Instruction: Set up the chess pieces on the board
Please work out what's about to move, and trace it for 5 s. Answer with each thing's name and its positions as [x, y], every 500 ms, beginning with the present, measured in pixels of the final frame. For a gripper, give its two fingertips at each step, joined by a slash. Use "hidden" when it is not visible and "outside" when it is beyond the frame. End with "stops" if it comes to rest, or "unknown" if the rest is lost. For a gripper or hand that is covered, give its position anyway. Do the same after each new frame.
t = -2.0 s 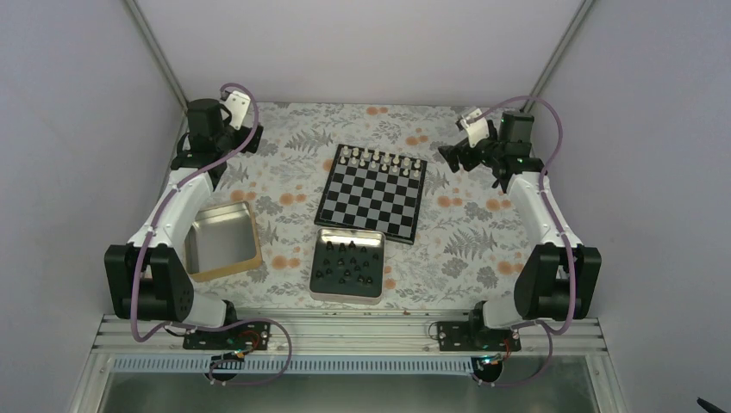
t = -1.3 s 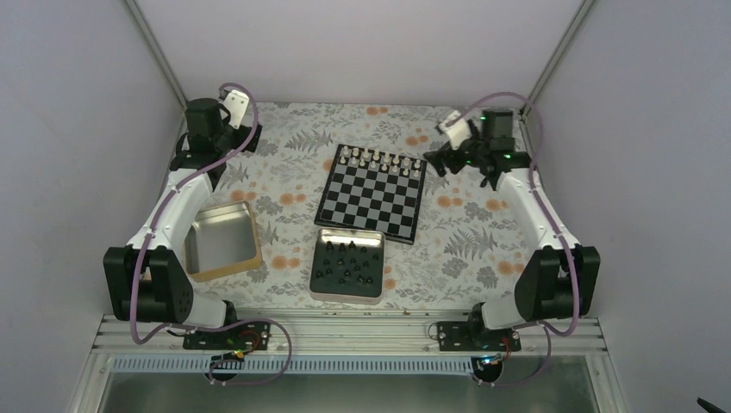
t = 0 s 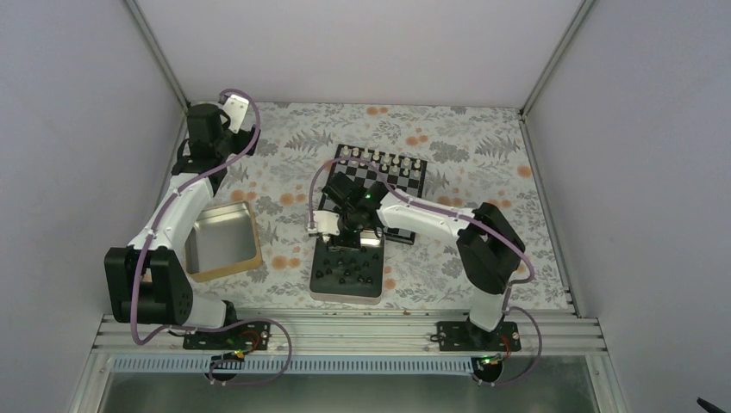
black chess piece: [329, 245] [329, 245] [329, 245] [329, 245] hidden hidden [364, 209] [363, 215] stops
robot's right gripper: [331, 249]/[332, 236] [330, 250]/[330, 237] [327, 248]/[328, 237] [328, 244]/[328, 240] [323, 220]/[323, 217] [361, 186]/[362, 183] [363, 200]/[364, 197] [360, 211]/[361, 208] [359, 218]/[359, 215] [358, 219]/[360, 215] [358, 222]/[362, 208]

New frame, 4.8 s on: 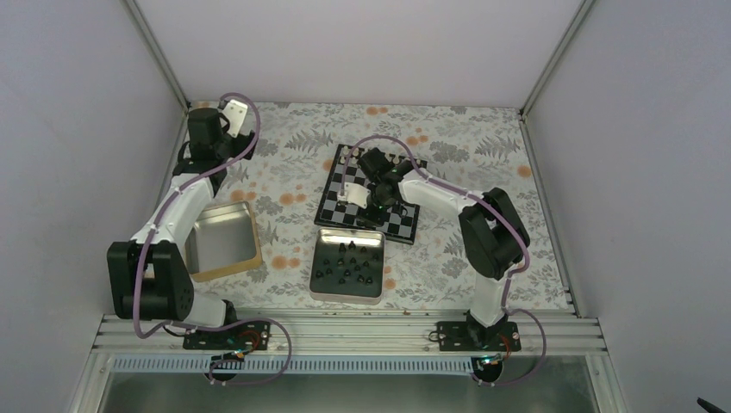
metal tin holding black chess pieces: [347, 266] [347, 266] [347, 266] [347, 266] [347, 266] [347, 266] [349, 266] [357, 262] [382, 238] [430, 217] [447, 218]
black chess piece: [342, 248] [342, 248] [342, 248] [342, 248] [342, 248] [342, 248] [343, 249] [350, 245] [379, 219] [433, 200] [450, 203]
black chess piece: [352, 245] [352, 245] [352, 245] [352, 245] [352, 245] [352, 245] [353, 246] [360, 243] [389, 219] [442, 202] [460, 205]
black chess piece: [340, 262] [340, 262] [340, 262] [340, 262] [340, 262] [340, 262] [342, 263] [349, 260] [374, 234] [424, 212] [442, 213]
black chess piece: [320, 274] [320, 274] [320, 274] [320, 274] [320, 274] [320, 274] [321, 275] [327, 271] [351, 241] [400, 214] [418, 212]
robot's left gripper: [214, 118]/[251, 132] [209, 100]/[245, 115] [202, 91]/[238, 104] [211, 108]/[246, 119] stops
robot's right gripper: [359, 225]/[362, 213] [375, 167]/[382, 153] [379, 181]/[386, 169] [385, 215]/[389, 206] [379, 243]/[383, 231] [376, 241]/[380, 229] [375, 238]/[376, 233] [379, 237]/[380, 235] [414, 209]/[415, 208] [474, 200]/[475, 198] [487, 207]/[488, 206]

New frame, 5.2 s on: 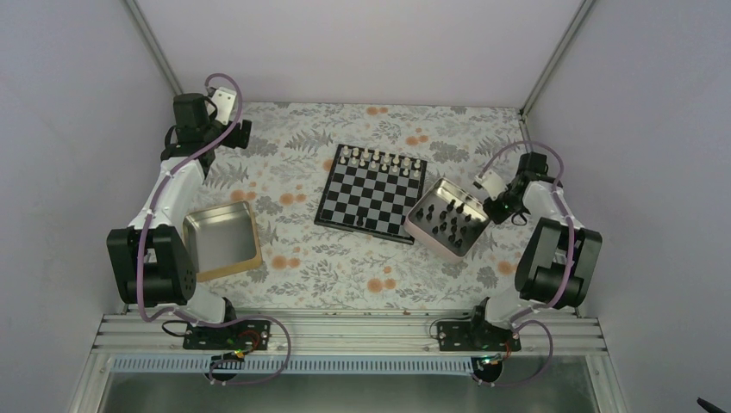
metal tin holding black chess pieces: [448, 219] [461, 220] [466, 227] [461, 224] stops
black chess piece: [451, 205] [465, 204] [465, 211] [459, 209] [459, 207] [459, 206] [459, 206] [459, 206] [459, 202] [459, 196] hidden
black chess piece: [443, 214] [457, 214] [459, 222] [455, 219] stops
black chess piece: [419, 213] [433, 213] [436, 226] stops
robot's right gripper: [486, 210]/[487, 209] [499, 209]/[501, 208] [499, 208]/[500, 207] [492, 205]/[494, 202] [486, 189]/[494, 177] [457, 196]/[462, 187] [458, 201]/[462, 194] [457, 208]/[462, 202] [459, 208]/[461, 205] [451, 184]/[452, 181] [390, 185]/[390, 181]

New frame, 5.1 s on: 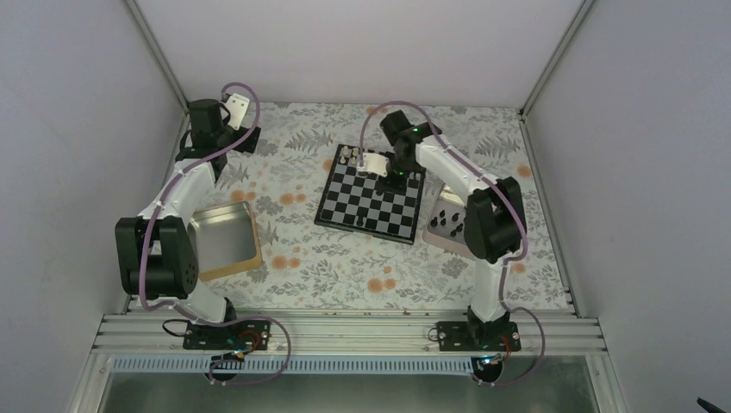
robot's right gripper: [382, 190]/[382, 187] [371, 209]/[371, 206] [375, 221]/[375, 218] [372, 220]/[372, 217] [372, 226]/[373, 216] [400, 192]/[405, 178] [466, 200]/[474, 192] [467, 204]/[474, 198] [469, 204]/[471, 202] [468, 189]/[470, 188] [408, 183]/[409, 181]

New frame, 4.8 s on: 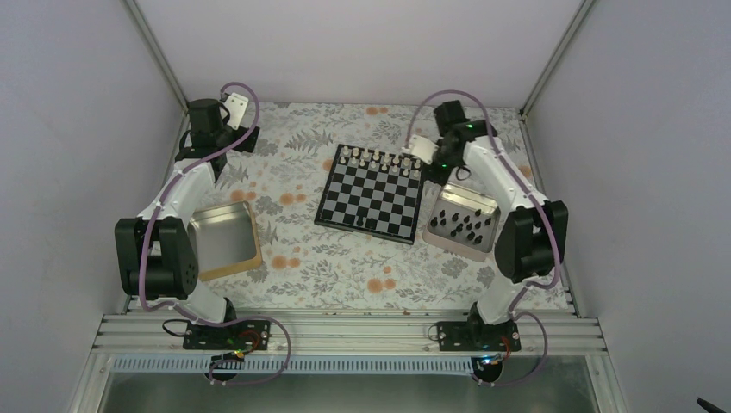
robot's right gripper: [427, 176]/[428, 173] [390, 211]/[391, 209] [379, 223]/[380, 221] [381, 225]/[382, 223] [381, 225]/[383, 221] [399, 207]/[403, 197] [457, 206]/[464, 198] [456, 214]/[463, 205] [455, 219]/[459, 213] [458, 210]/[459, 208] [423, 201]/[424, 198]

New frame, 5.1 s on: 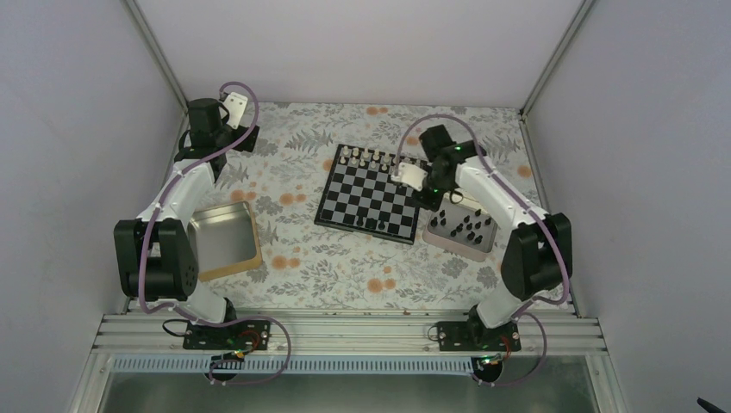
robot's right gripper: [417, 204]/[418, 201] [394, 224]/[395, 222] [393, 227]/[394, 224] [395, 231]/[396, 226] [412, 214]/[416, 203] [446, 210]/[451, 202] [437, 219]/[443, 211] [433, 221]/[436, 216] [435, 221]/[437, 218] [436, 220]/[437, 218] [426, 184]/[427, 181]

